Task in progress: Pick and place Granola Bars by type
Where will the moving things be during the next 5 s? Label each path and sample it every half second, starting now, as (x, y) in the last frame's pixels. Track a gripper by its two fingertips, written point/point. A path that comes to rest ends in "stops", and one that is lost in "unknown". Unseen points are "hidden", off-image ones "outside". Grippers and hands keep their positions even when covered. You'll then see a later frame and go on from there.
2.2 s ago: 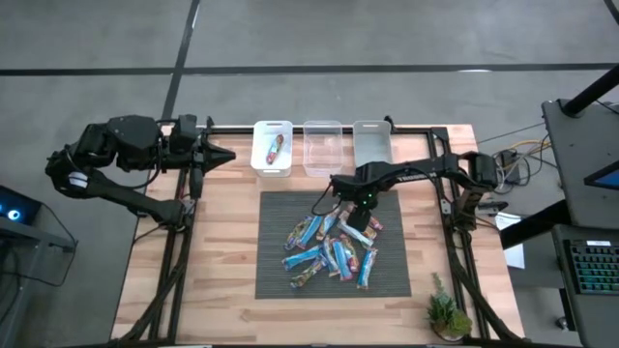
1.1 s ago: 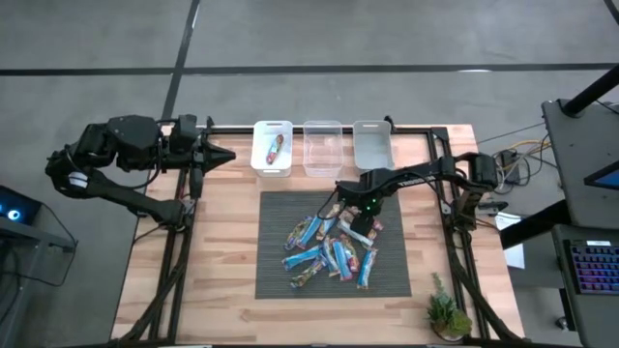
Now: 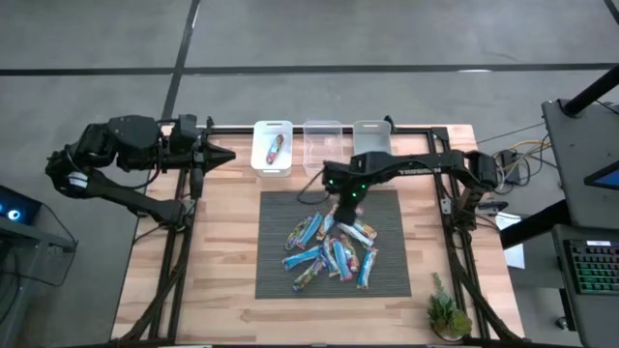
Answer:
red granola bar: (348, 204) (320, 174) (295, 148) (284, 137) (278, 131) (278, 132) (278, 133) (278, 134) (284, 148) stops
robot's right gripper: (342, 206)/(342, 205) (314, 170)/(315, 169) (292, 153)/(292, 152) (281, 144)/(281, 144) (274, 126)/(275, 126) (271, 122)/(272, 122) (276, 131)/(277, 131) (275, 132)/(275, 132) (272, 132)/(277, 133) (266, 137)/(271, 137) (266, 137)/(267, 136)

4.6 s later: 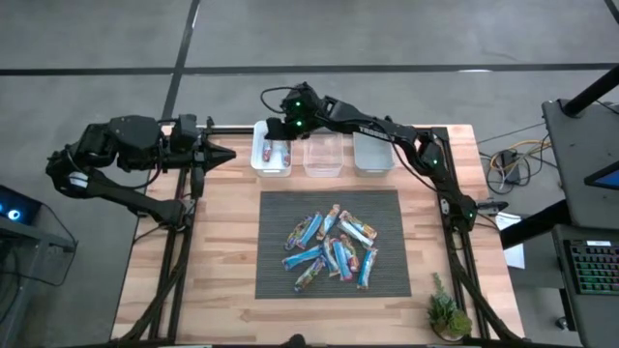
robot's left gripper: (236, 154)/(236, 154) (237, 154)/(237, 154) (243, 157)/(243, 157) (251, 160)/(251, 160) (258, 169)/(258, 169) (257, 166)/(257, 166) (257, 165)/(257, 165) (257, 165)/(257, 165) (261, 166)/(261, 166) (273, 176)/(273, 176) (273, 178)/(273, 178)
robot's right gripper: (265, 138)/(269, 138) (268, 139)/(269, 139) (291, 160)/(291, 160) (317, 173)/(317, 173) (330, 174)/(330, 174) (362, 160)/(362, 160) (379, 160)/(379, 160) (376, 174)/(376, 174) (377, 177)/(377, 177) stops

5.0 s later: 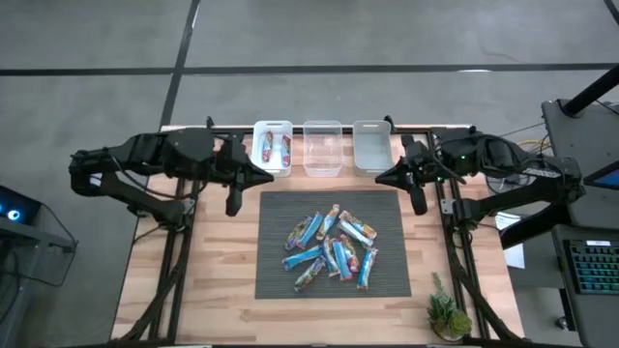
robot's left gripper: (273, 178)/(273, 178) (271, 191)/(271, 191) (277, 199)/(277, 199) (279, 197)/(279, 198) (280, 196)/(282, 205) (278, 204)/(281, 213) (284, 209)/(289, 217) (285, 218)/(292, 224) (284, 228)/(291, 235) (290, 226)/(297, 232) (292, 227)/(300, 233)
robot's right gripper: (375, 180)/(375, 180) (374, 183)/(374, 183) (373, 183)/(373, 183) (373, 183)/(373, 183) (372, 187)/(372, 187) (370, 192)/(370, 192) (370, 192)/(370, 192) (370, 189)/(370, 189) stops

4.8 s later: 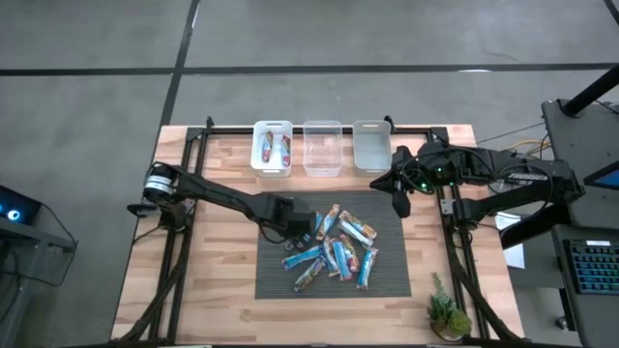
dark blue granola bar: (298, 233) (298, 233) (298, 233) (299, 233) (303, 233) (309, 223) (310, 189) (315, 160) (313, 128) (315, 118) (319, 130)
robot's left gripper: (292, 227)/(299, 234) (293, 228)/(300, 234) (293, 230)/(300, 236) (294, 232)/(298, 236) (295, 235)/(297, 237) (303, 218)/(305, 220) (310, 197)/(312, 199) (313, 164)/(315, 166) (314, 131)/(316, 132) (316, 118)/(318, 118) (321, 133)/(323, 133)

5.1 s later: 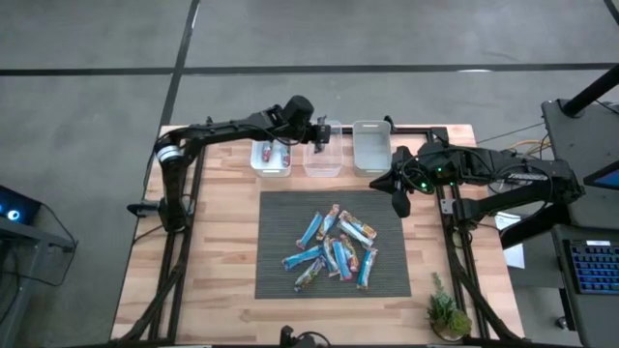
dark blue granola bar: (320, 134) (319, 138) (320, 141) (320, 144) stops
robot's left gripper: (321, 136)/(324, 136) (321, 139)/(323, 139) (320, 138)/(322, 139) (318, 138)/(323, 138) (321, 141)/(326, 142) (322, 140)/(322, 140) (319, 149)/(319, 149) (308, 189)/(308, 189) (301, 229)/(301, 229) (298, 235)/(298, 235) (284, 224)/(284, 224)
robot's right gripper: (370, 185)/(370, 185) (370, 185)/(370, 185) (370, 185)/(370, 185) (370, 185)/(370, 185) (370, 185)/(370, 185) (370, 185)/(370, 185) (370, 185)/(370, 185) (370, 185)/(370, 185) (370, 185)/(370, 185) (363, 202)/(363, 202) (359, 212)/(359, 212)

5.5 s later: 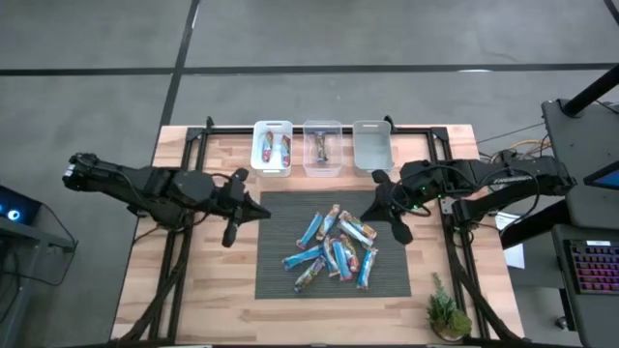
robot's right gripper: (361, 220)/(361, 220) (357, 249)/(357, 249) (355, 268)/(355, 268) (376, 250)/(376, 250) (372, 255)/(372, 255) (370, 255)/(376, 256) (364, 258)/(374, 260) (363, 261)/(373, 263) stops

